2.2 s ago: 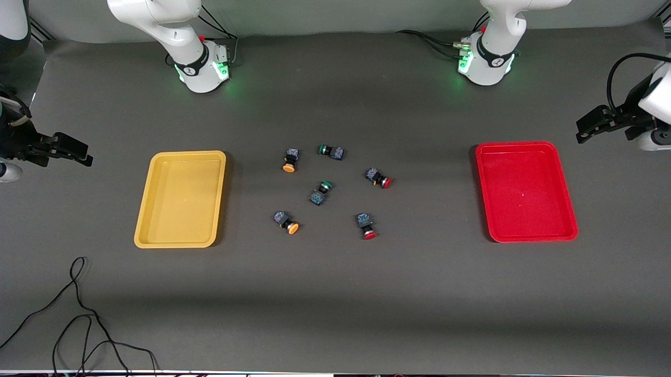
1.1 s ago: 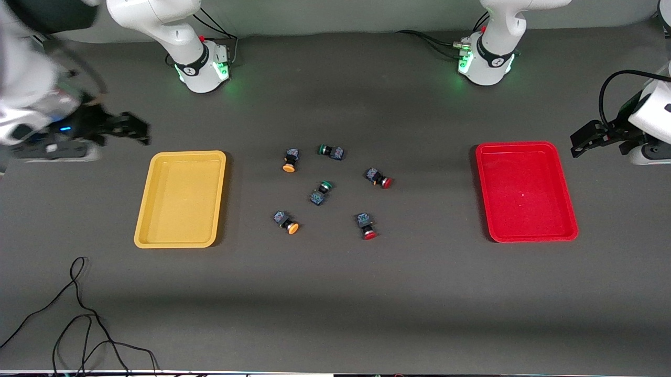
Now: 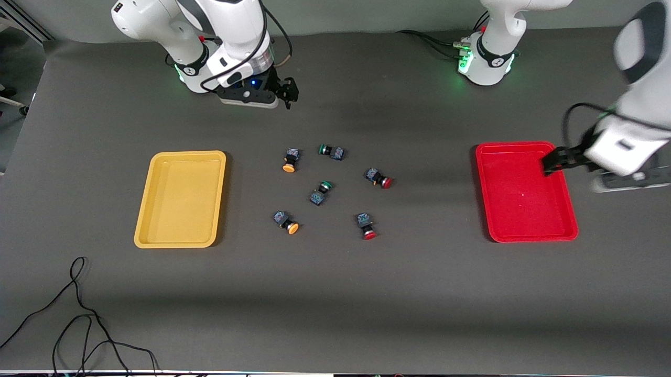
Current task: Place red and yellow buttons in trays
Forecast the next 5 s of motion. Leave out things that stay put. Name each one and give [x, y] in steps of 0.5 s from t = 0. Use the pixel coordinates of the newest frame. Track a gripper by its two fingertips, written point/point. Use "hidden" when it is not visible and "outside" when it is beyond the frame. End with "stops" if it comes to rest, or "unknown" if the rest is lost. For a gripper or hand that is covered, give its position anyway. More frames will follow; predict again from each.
yellow push button: [290, 160] [290, 160] [290, 160] [290, 160] hidden hidden hidden [236, 143] [129, 178] [147, 186] [164, 194]
red push button: [379, 178] [379, 178] [379, 178] hidden hidden hidden hidden hidden [510, 163] [505, 166] [500, 169]
robot's left gripper: [546, 173]/[587, 168] [463, 187]/[497, 179] [388, 182]/[415, 170] [375, 179]/[398, 164] [370, 182]/[390, 166] [372, 182]/[387, 169] [375, 181]/[383, 174] [405, 175]/[414, 168] [504, 168]/[517, 165] [520, 177]/[532, 177] [499, 172]/[510, 173]
robot's right gripper: [255, 103]/[288, 107] [265, 132]/[293, 135] [271, 156]/[296, 159] [274, 162]/[299, 166] [279, 166]/[298, 169] [286, 168]/[295, 169] [280, 142]/[291, 144] [233, 155]/[245, 155] [129, 188]/[142, 186] [143, 196]/[153, 195] [164, 203]/[174, 202]

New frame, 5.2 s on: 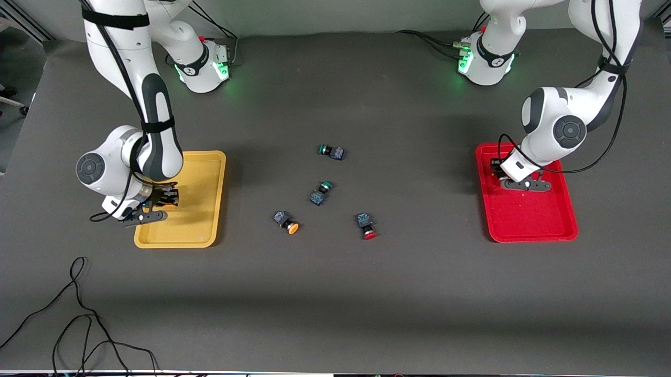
yellow push button: [286, 222] [286, 222] [286, 222] [286, 222] [286, 222] [286, 222] [286, 222] [286, 222] [285, 222] [270, 217] [209, 205]
red push button: [366, 225] [366, 225] [366, 225] hidden hidden hidden hidden hidden [534, 195] stops
robot's left gripper: [495, 171]/[507, 172] [489, 180]/[519, 177] [418, 227]/[443, 212] [356, 225]/[379, 209] [361, 228]/[379, 218] [400, 233]/[412, 227] [504, 203]/[518, 202] [535, 194]/[548, 196] [526, 194]/[541, 197] [544, 197]/[576, 200] [563, 200]/[603, 201]
robot's right gripper: [165, 205]/[175, 204] [157, 212]/[181, 207] [135, 210]/[166, 203] [176, 211]/[207, 196] [243, 209]/[269, 188] [253, 219]/[278, 201] [265, 226]/[287, 210] [269, 229]/[289, 214] [277, 228]/[287, 220] [263, 216]/[276, 210] [195, 199]/[210, 196]

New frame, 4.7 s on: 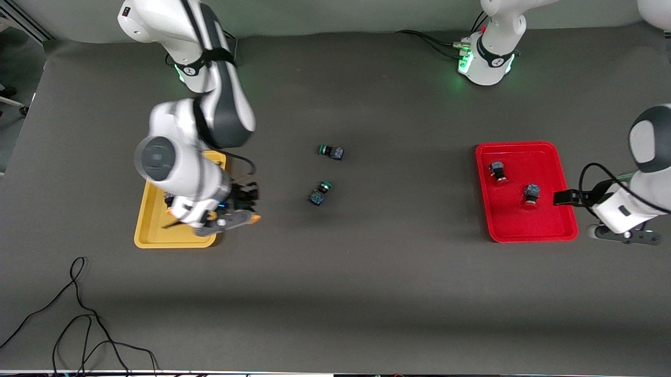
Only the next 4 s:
yellow push button: [250, 210] [174, 200] [190, 198] [195, 200] stops
robot's left gripper: [557, 202]/[593, 206] [559, 184]/[602, 184] [562, 171]/[608, 171] [560, 168]/[606, 168] [571, 158]/[619, 158] [579, 149]/[628, 147] [582, 151]/[630, 149] [581, 154]/[625, 151] [580, 154]/[624, 152]
robot's right gripper: [236, 206]/[250, 202] [164, 195]/[178, 193] [183, 194]/[195, 194] [180, 198]/[199, 199] [162, 199]/[191, 201] [135, 189]/[169, 190] [118, 186]/[155, 187] [79, 185]/[116, 183] [64, 168]/[100, 166]

